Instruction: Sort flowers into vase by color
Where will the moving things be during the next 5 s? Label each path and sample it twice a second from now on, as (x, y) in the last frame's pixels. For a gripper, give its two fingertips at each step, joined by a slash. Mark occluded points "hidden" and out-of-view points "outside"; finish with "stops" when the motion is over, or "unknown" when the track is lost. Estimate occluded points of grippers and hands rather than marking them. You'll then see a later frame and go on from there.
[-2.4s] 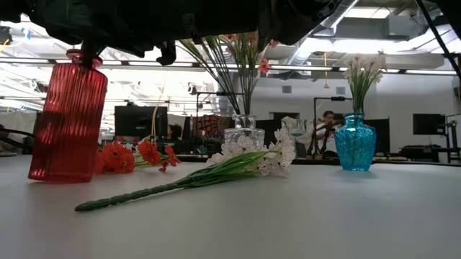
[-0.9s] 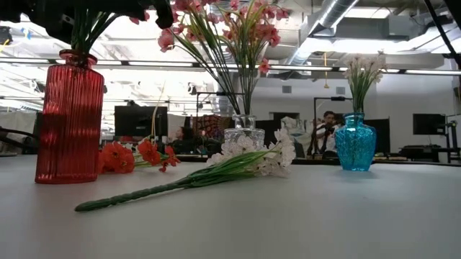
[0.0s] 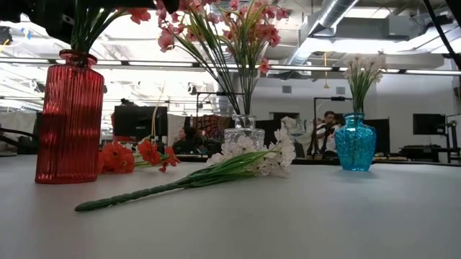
red flower bunch: (88, 39) (88, 39) (89, 40) (95, 41) (98, 41) (90, 38) (86, 36) stops
robot's right gripper: outside/(86, 1) outside outside outside outside outside outside outside outside (245, 8)/(256, 21) (239, 95)/(260, 101)

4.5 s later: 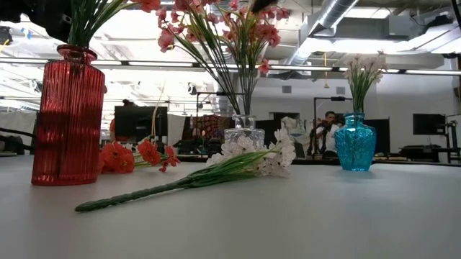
white flower bunch: (212, 173) (212, 173) (212, 173) (212, 173) (212, 173) (212, 173) (211, 173) (221, 168) (239, 150) hidden (348, 6)
robot's left gripper: outside outside (72, 5)/outside (71, 17)/outside (69, 29)/(33, 15) (69, 29)/(33, 15) (69, 32)/(32, 18) (69, 33)/(32, 19) (68, 33)/(31, 19) (69, 33)/(33, 18) (77, 32)/(45, 19)
robot's right gripper: (243, 1)/(254, 15) (241, 90)/(261, 96) (221, 127)/(244, 132) (201, 141)/(226, 147) (208, 149)/(234, 156) (211, 149)/(236, 156) (199, 176)/(225, 184) (212, 182)/(221, 184) (247, 133)/(251, 134) outside outside

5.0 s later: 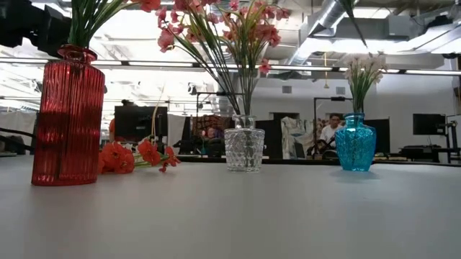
white flower bunch: (348, 6) (341, 18) (338, 24) (338, 25) (339, 27) (342, 41) (346, 58) (349, 69) (349, 73) (349, 81) (349, 90)
robot's left gripper: (78, 32)/(47, 19) (93, 35)/(71, 24) (95, 31)/(73, 21) (96, 30)/(74, 19) (99, 27)/(79, 16) (101, 29)/(82, 18) (102, 30)/(86, 20) (102, 30)/(86, 20) (102, 31)/(85, 20) (102, 31)/(85, 20) (111, 39)/(101, 30)
robot's right gripper: outside (348, 19)/(350, 20) (307, 37)/(309, 37) (312, 34)/(313, 35) (328, 19)/(329, 19) (340, 39)/(341, 40) (342, 59)/(343, 59) (342, 66)/(344, 67) (340, 66)/(345, 68) (337, 73)/(348, 77) (351, 84)/(361, 87)

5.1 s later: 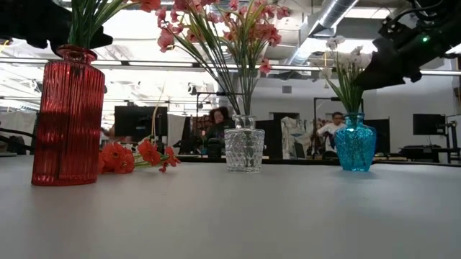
robot's left gripper: (112, 39)/(104, 31) (109, 34)/(108, 22) (104, 21)/(106, 8) (107, 32)/(110, 19) (127, 67)/(132, 57) (135, 103)/(142, 97) (148, 126)/(154, 120) (165, 137)/(172, 133) (169, 155)/(177, 153) (166, 158)/(169, 158) (184, 153)/(184, 153)
robot's right gripper: (353, 84)/(363, 88) (353, 79)/(360, 85) (347, 80)/(352, 87) (341, 91)/(346, 95) (340, 96)/(345, 99) (340, 96)/(345, 99) (340, 96)/(345, 99) (340, 96)/(345, 99) (340, 96)/(345, 99) (340, 96)/(345, 99) (328, 95)/(335, 100)

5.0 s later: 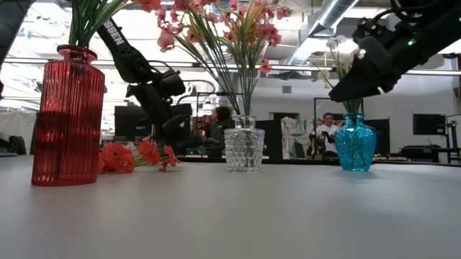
white flower bunch: (159, 153) (191, 145) (200, 141) (210, 135) (210, 135) (210, 135) (210, 135) (211, 135) (211, 135) (217, 135) (230, 135)
robot's left gripper: (184, 153)/(184, 153) (216, 136)/(215, 137) (225, 133)/(225, 134) (234, 125)/(234, 126) (234, 125)/(234, 126) (234, 125)/(234, 126) (234, 125)/(234, 126) (234, 125)/(234, 126) (234, 125)/(234, 126) stops
robot's right gripper: (328, 95)/(335, 100) (309, 104)/(319, 108) (292, 105)/(304, 111) (276, 99)/(288, 108) (267, 98)/(279, 109) (265, 99)/(272, 106) (264, 103)/(270, 109) (265, 104)/(269, 108) (267, 105)/(267, 106) (267, 105)/(268, 105) (282, 100)/(283, 100)

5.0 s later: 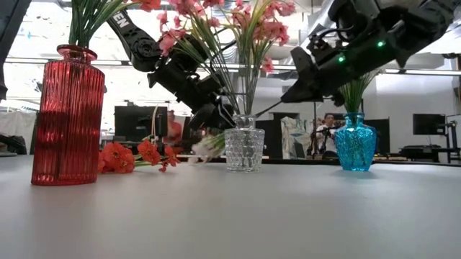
white flower bunch: (230, 135) (241, 134) (246, 133) (264, 144) (303, 159) (326, 162) (333, 163) (336, 164) (340, 165) stops
robot's left gripper: (232, 124)/(231, 128) (221, 133)/(220, 137) (210, 125)/(211, 129) (185, 122)/(185, 123) (181, 122)/(181, 123) stops
robot's right gripper: (282, 100)/(283, 100) (296, 95)/(297, 95) (296, 96)/(297, 96) (320, 102)/(320, 102) (387, 133)/(387, 134) outside outside (371, 124)/(374, 140) (338, 146)/(343, 154) (329, 166)/(333, 164) (336, 183)/(339, 180)

